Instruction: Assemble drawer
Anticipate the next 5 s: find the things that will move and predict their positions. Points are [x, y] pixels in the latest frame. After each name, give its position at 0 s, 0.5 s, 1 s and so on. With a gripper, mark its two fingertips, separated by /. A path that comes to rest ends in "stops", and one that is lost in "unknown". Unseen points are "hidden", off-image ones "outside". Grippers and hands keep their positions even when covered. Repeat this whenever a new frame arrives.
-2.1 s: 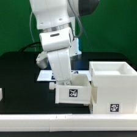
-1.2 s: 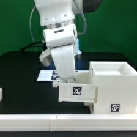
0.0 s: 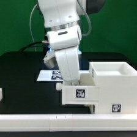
white drawer with knob and side marker: [79, 88] [79, 88] [79, 89] [79, 90] [77, 88] [78, 87] [79, 87] [80, 86] [80, 86] [80, 87] [77, 88]
gripper: [76, 85]/[76, 85] [76, 86]/[76, 85] [74, 86]/[74, 85] [75, 88]/[75, 88] [74, 88]/[74, 88] [74, 85]/[74, 85] [78, 85]/[78, 85] [79, 85]/[79, 84] [79, 85]/[79, 85] [80, 85]/[80, 84] [73, 88]/[73, 88]

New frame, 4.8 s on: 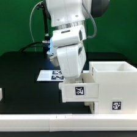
white drawer with knob and side marker: [80, 87] [72, 90] [71, 90] [77, 87] [79, 82] [54, 92] [44, 98] [43, 102] [36, 102] [28, 101] [28, 101]
white drawer cabinet box: [115, 88] [114, 90] [114, 90] [116, 89] [118, 87] [110, 89] stops
white drawer with round knob: [110, 103] [110, 104] [110, 104] [111, 103] [111, 100] [106, 103] stops
gripper: [79, 85]/[80, 85] [70, 92]/[70, 91] [70, 92]/[70, 92] [79, 88]/[79, 88] [83, 84]/[83, 83] [55, 94]/[55, 93] [46, 96]/[47, 95] [43, 99]/[46, 92] [30, 100]/[32, 92] [26, 101]/[29, 92] [32, 101]/[34, 92]

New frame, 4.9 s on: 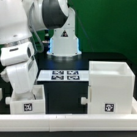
white drawer with knob and side marker: [28, 101] [27, 101] [35, 93] [54, 82] [64, 81] [72, 81] [73, 83] [74, 85] [75, 85] [76, 85] [77, 86]
white drawer cabinet box: [110, 89] [110, 89] [110, 89] [111, 89] [111, 89] [112, 89] [113, 89] [113, 89] [114, 89] stops
white drawer with round knob: [106, 103] [106, 103] [106, 103] [106, 103] [106, 103] [107, 103] [108, 103] [109, 104] [110, 104] stops
gripper: [32, 101]/[34, 92] [33, 98]/[34, 95] [33, 96]/[34, 96] [61, 80]/[61, 79] [68, 78]/[68, 78] [77, 79]/[77, 78] [78, 81]/[78, 80] [80, 82]/[80, 81] [81, 82]/[81, 81] stops

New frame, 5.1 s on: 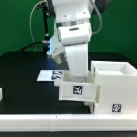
white drawer with knob and side marker: [77, 86] [81, 85] [84, 86] [84, 86] [83, 88] [82, 89] [82, 89] [82, 89] [90, 88] [106, 88] [110, 89]
gripper: [81, 83]/[81, 82] [82, 83]/[81, 83] [84, 83]/[84, 83] [87, 83]/[87, 83] [86, 85]/[85, 81] [83, 81]/[81, 73] [66, 72]/[65, 65] [51, 85]/[52, 76] [62, 88]/[62, 78] [80, 85]/[80, 75] [81, 85]/[80, 76]

